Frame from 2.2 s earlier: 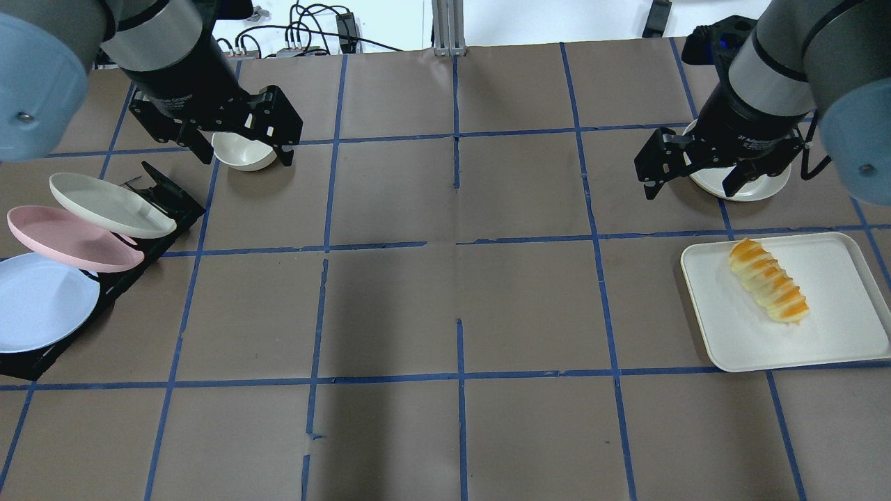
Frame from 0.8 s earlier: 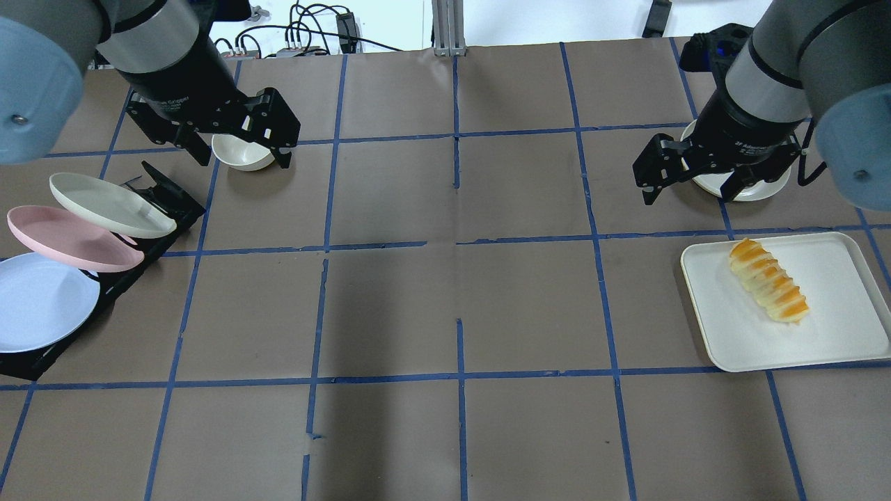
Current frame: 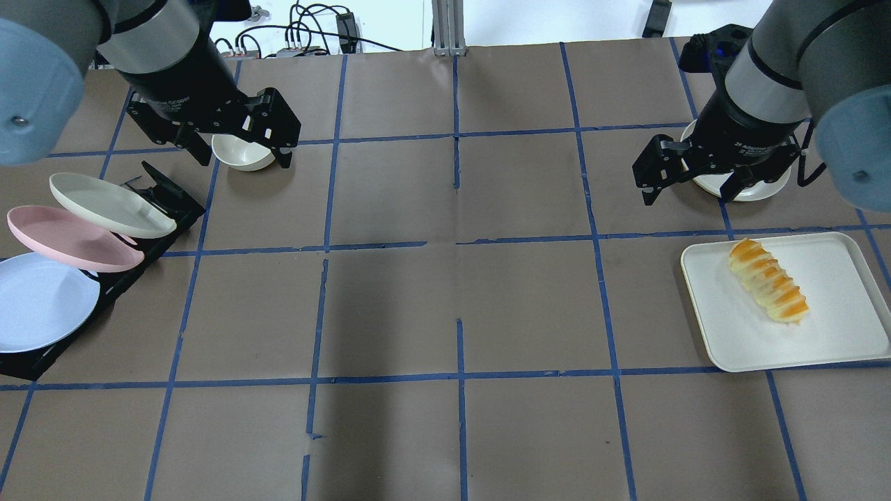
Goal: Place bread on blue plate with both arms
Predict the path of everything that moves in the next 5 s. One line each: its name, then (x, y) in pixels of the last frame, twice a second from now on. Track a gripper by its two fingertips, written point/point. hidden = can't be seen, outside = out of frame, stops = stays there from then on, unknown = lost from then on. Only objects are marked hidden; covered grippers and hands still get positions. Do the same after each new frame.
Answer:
striped bread roll: (768, 280) (768, 280) (768, 280) (768, 280) (768, 280) (768, 280) (768, 280) (770, 279) (782, 270) (794, 242) (784, 212)
robot's left gripper: (212, 160)/(286, 161) (195, 160)/(269, 161) (76, 157)/(145, 164) outside/(17, 187) outside outside outside outside outside outside outside
robot's right gripper: (648, 198)/(720, 197) (649, 198)/(722, 196) (665, 203)/(734, 195) (746, 244)/(799, 222) (780, 277)/(820, 247) (772, 282)/(809, 252) (762, 283)/(798, 254) (756, 287)/(791, 263) (778, 275)/(787, 270) (793, 233)/(799, 232) (766, 175)/(772, 174)

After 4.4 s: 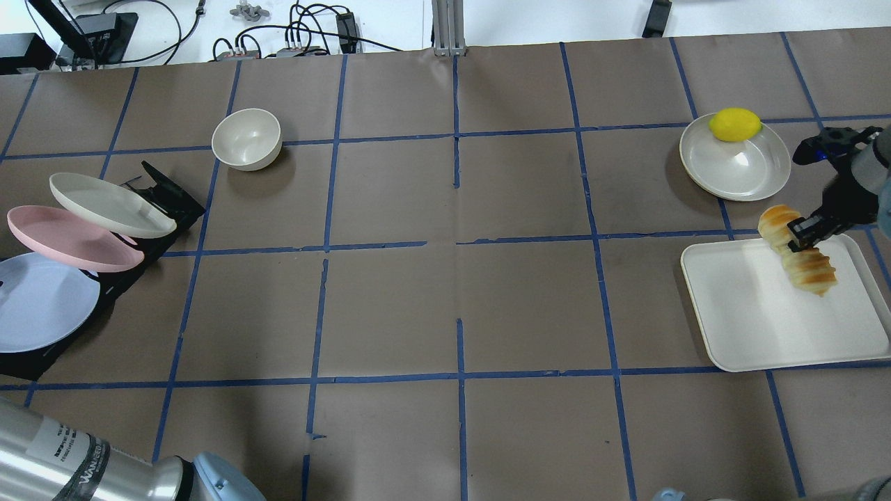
striped bread roll: (796, 249) (786, 219) (776, 188) (763, 207) (753, 216) (750, 216) (744, 218) (738, 221) (712, 222) (682, 220) (661, 218)
blue plate: (33, 302) (25, 302) (17, 302) (4, 302) hidden (36, 209) (152, 201) (299, 191) (397, 202) (443, 226) (460, 241)
robot's left gripper: outside outside outside outside outside outside (85, 143)/(87, 143) (252, 149)/(254, 149) (349, 180)/(352, 180) (388, 211)/(390, 211) (409, 231)/(411, 230)
robot's right gripper: (796, 249)/(801, 247) (766, 184)/(772, 183) (774, 171)/(780, 170) (755, 211)/(761, 210) (746, 212)/(753, 211) (744, 212)/(750, 212) (737, 216)/(743, 215) (731, 220)/(737, 219) (717, 221)/(724, 220) (672, 216)/(678, 216) (662, 214)/(668, 214)

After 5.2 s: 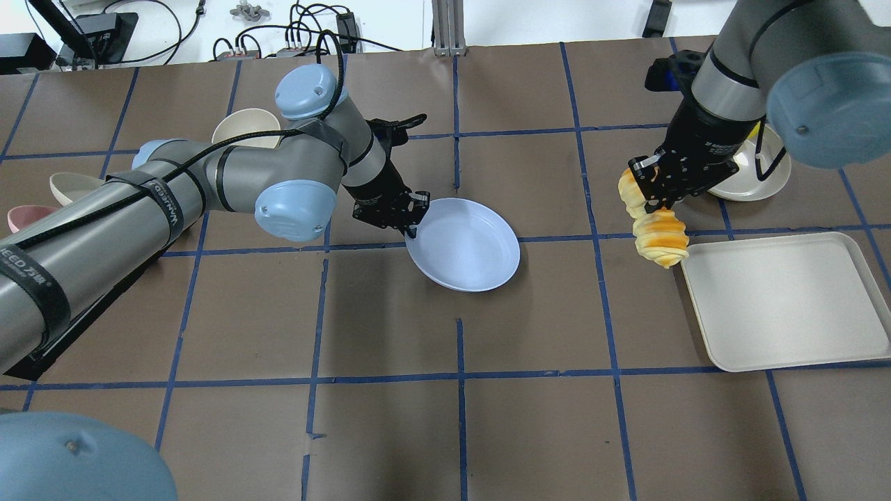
striped bread roll: (653, 217) (605, 220) (546, 228) (486, 237) (453, 235) (454, 219) (454, 212) stops
robot's left gripper: (410, 233)/(413, 232) (389, 207)/(411, 205) (322, 174)/(379, 173) (250, 164)/(318, 167) (221, 160)/(291, 160) (223, 163)/(292, 162) (223, 164)/(293, 163) (222, 163)/(292, 163) (223, 156)/(293, 155) (217, 151)/(288, 147) (218, 151)/(288, 147)
robot's right gripper: (650, 213)/(656, 213) (604, 213)/(609, 213) (554, 213)/(559, 213) (483, 218)/(488, 218) (450, 228)/(456, 228) (457, 201)/(488, 201) (489, 185)/(540, 178) (608, 196)/(668, 183) (694, 226)/(759, 219) (688, 194)/(754, 189) (659, 173)/(724, 167)

